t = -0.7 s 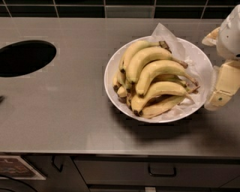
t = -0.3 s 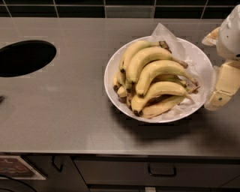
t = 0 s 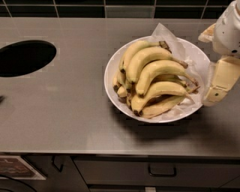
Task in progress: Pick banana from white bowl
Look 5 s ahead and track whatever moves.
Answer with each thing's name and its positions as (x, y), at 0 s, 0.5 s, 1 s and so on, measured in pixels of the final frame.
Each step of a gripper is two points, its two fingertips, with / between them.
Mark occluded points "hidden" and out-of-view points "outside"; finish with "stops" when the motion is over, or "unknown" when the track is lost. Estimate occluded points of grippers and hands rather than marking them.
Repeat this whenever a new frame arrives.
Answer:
robot gripper: (200, 39)/(205, 104) (182, 33)/(191, 91) (164, 31)/(178, 81) (151, 30)/(166, 72) (147, 29)/(160, 64) (143, 28)/(153, 56) (141, 29)/(150, 54) (140, 29)/(148, 56) (139, 30)/(147, 57) (138, 35)/(145, 63) (141, 37)/(149, 65)

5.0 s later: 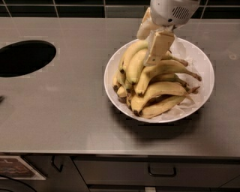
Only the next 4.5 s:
yellow banana: (148, 59) (148, 59) (148, 59) (148, 59) (148, 59) (148, 59) (147, 59) (148, 62) (154, 71) (157, 75)
robot gripper: (141, 37)/(149, 65) (145, 41)/(151, 63) (147, 42)/(153, 63) (148, 43)/(155, 64) (146, 44)/(154, 64) (146, 45)/(152, 63) (146, 47)/(151, 62) (149, 48)/(152, 64) (156, 54)/(159, 72) (163, 57)/(163, 78)

